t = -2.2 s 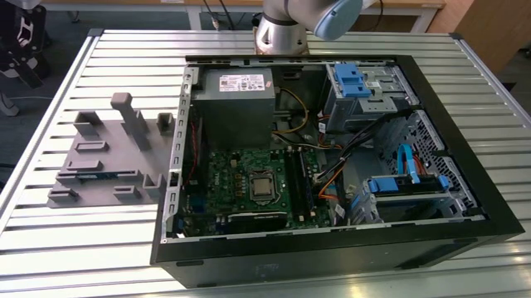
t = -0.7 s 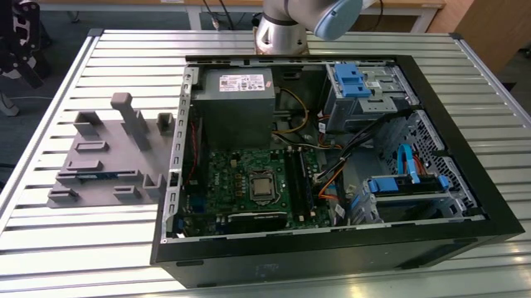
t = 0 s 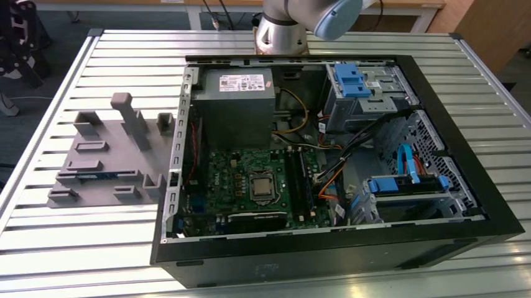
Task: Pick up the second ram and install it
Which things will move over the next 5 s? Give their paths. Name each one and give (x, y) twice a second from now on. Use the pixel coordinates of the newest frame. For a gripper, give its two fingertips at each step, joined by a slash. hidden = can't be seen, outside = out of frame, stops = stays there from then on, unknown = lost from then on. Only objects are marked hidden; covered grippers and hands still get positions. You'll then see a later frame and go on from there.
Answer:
gripper: (37, 88)/(37, 89) (37, 89)/(37, 89) (36, 89)/(36, 89) (36, 89)/(36, 89) (36, 89)/(36, 90) (36, 90)/(36, 90) (36, 89)/(36, 90) (37, 88)/(35, 92) (39, 87)/(34, 95) (40, 89)/(34, 97) (39, 91)/(31, 102)

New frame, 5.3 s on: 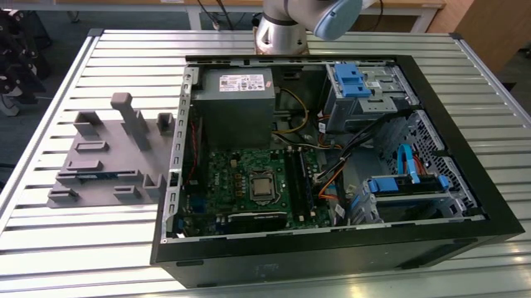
gripper: (41, 94)/(33, 105) (42, 96)/(35, 107) (45, 97)/(36, 112) (48, 101)/(39, 115) (51, 105)/(43, 120) (54, 111)/(45, 126) (55, 114)/(47, 129) (55, 114)/(47, 129) (56, 115)/(48, 130) (57, 119)/(49, 133) (60, 122)/(52, 137)

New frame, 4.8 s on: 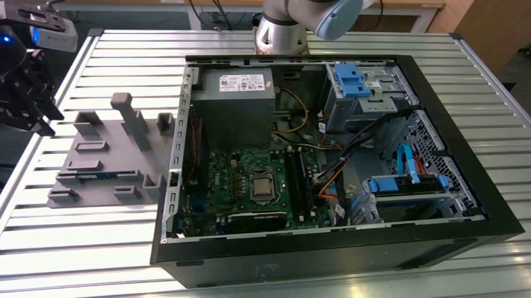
gripper: (59, 121)/(51, 135) (61, 125)/(53, 139) (63, 128)/(55, 143) (65, 131)/(57, 146) (66, 132)/(58, 147) (66, 133)/(59, 147) (67, 134)/(60, 149) (69, 137)/(62, 151) (70, 139)/(63, 153) (73, 141)/(66, 156) (75, 143)/(68, 157)

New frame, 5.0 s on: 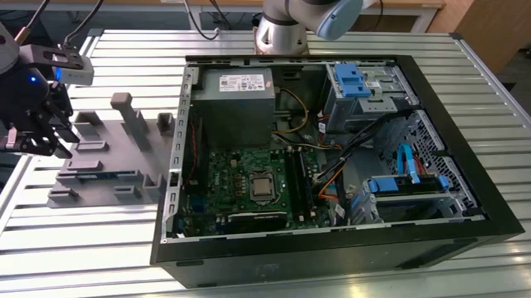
gripper: (75, 143)/(68, 157) (76, 145)/(70, 159) (77, 146)/(71, 161) (77, 147)/(71, 161) (77, 148)/(71, 162) (78, 150)/(72, 164) (79, 151)/(73, 165) stops

